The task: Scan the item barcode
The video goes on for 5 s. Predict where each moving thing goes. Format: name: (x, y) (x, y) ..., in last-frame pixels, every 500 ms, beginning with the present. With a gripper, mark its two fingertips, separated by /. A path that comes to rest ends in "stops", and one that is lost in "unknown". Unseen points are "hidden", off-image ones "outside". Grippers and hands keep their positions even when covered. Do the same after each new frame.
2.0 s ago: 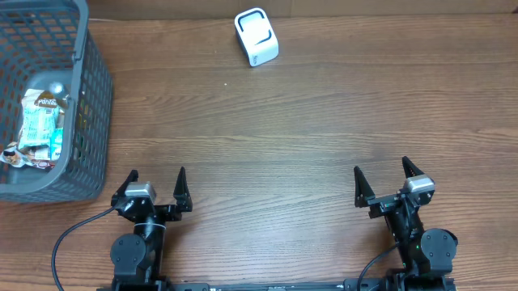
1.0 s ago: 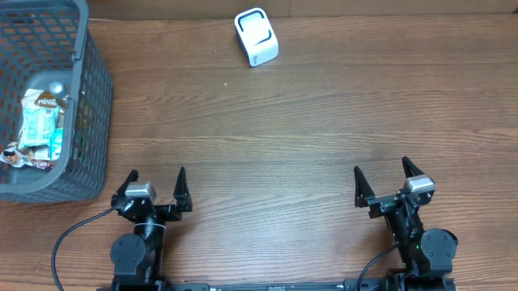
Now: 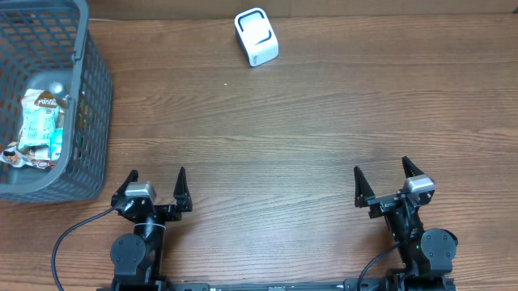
robot's left gripper: (137, 172)/(179, 169) (137, 172)/(179, 169) (137, 172)/(179, 169) (137, 172)/(179, 169) (137, 172)/(179, 169) (137, 172)/(179, 169) (137, 172)/(179, 169) (135, 169)/(178, 167) (101, 159)/(156, 162) (48, 180)/(124, 187) (81, 117)/(151, 129)

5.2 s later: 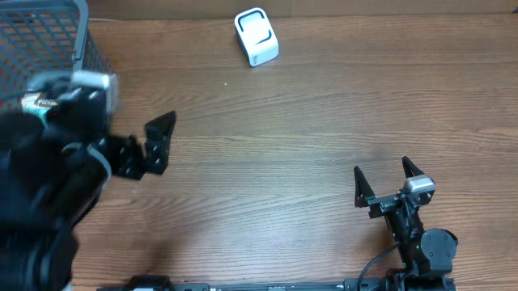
robot's left gripper: (109, 105)/(169, 115) (132, 106)/(184, 113) (140, 109)/(189, 114) (144, 109)/(191, 113) (152, 105)/(184, 108) (143, 99)/(157, 98) (99, 87)/(134, 80) (30, 101)/(74, 81) outside/(18, 103) (9, 146)/(49, 116) (38, 147)/(72, 123)

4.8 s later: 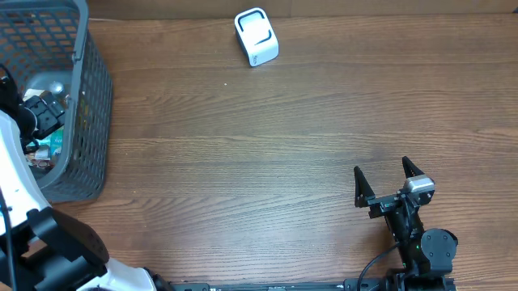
teal tissue pack: (57, 144) (57, 144) (57, 144) hidden hidden hidden hidden hidden hidden hidden (20, 115)
robot's left gripper: (26, 146)/(64, 119) (45, 152)/(81, 127) (53, 157)/(87, 133) (57, 161)/(90, 137) (58, 160)/(90, 138) (62, 161)/(91, 141) (66, 158)/(86, 144) (60, 159)/(85, 142) (60, 154)/(82, 142) (48, 145)/(70, 131) outside/(23, 84)

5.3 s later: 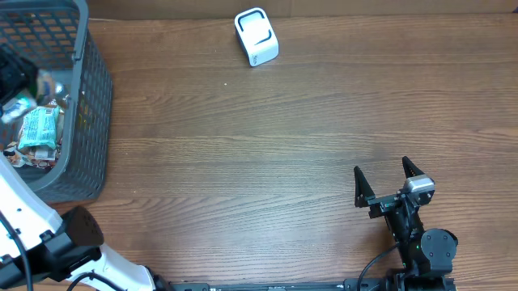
teal tissue pack: (18, 106) (97, 97) (170, 116) (220, 148) (239, 165) (243, 172) (245, 179) stops
small jar with green lid: (40, 86) (123, 79) (191, 107) (234, 144) (248, 156) (251, 159) (250, 161) (250, 161) (249, 161) (252, 157) (256, 152)
robot's left gripper: (13, 91)/(37, 71) (98, 70)/(125, 57) (178, 105)/(206, 101) (223, 135)/(247, 135) (238, 147)/(261, 147) (235, 155)/(257, 154) (230, 154)/(265, 152) (233, 140)/(270, 144) (232, 144)/(264, 159) (241, 146)/(262, 153) (238, 142)/(275, 142)

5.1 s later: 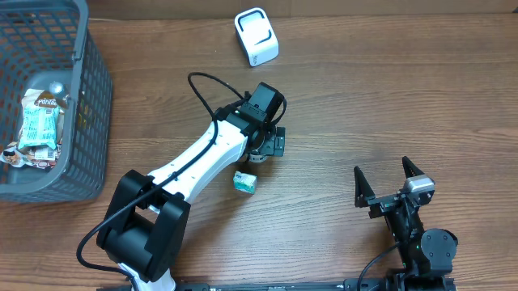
teal tissue pack: (245, 182) (245, 182) (245, 182) (245, 182) (245, 183) (240, 196) (236, 206) (236, 207) (237, 206) (229, 198) (224, 192)
robot's left gripper: (238, 141)/(274, 144) (247, 138)/(265, 144) (244, 143)/(270, 143) (230, 146)/(270, 148) (233, 165)/(256, 167) (221, 189)/(243, 192) (222, 196)/(242, 199) (225, 203)/(250, 209) (228, 206)/(247, 211) (222, 200)/(240, 202) (209, 178)/(229, 176)

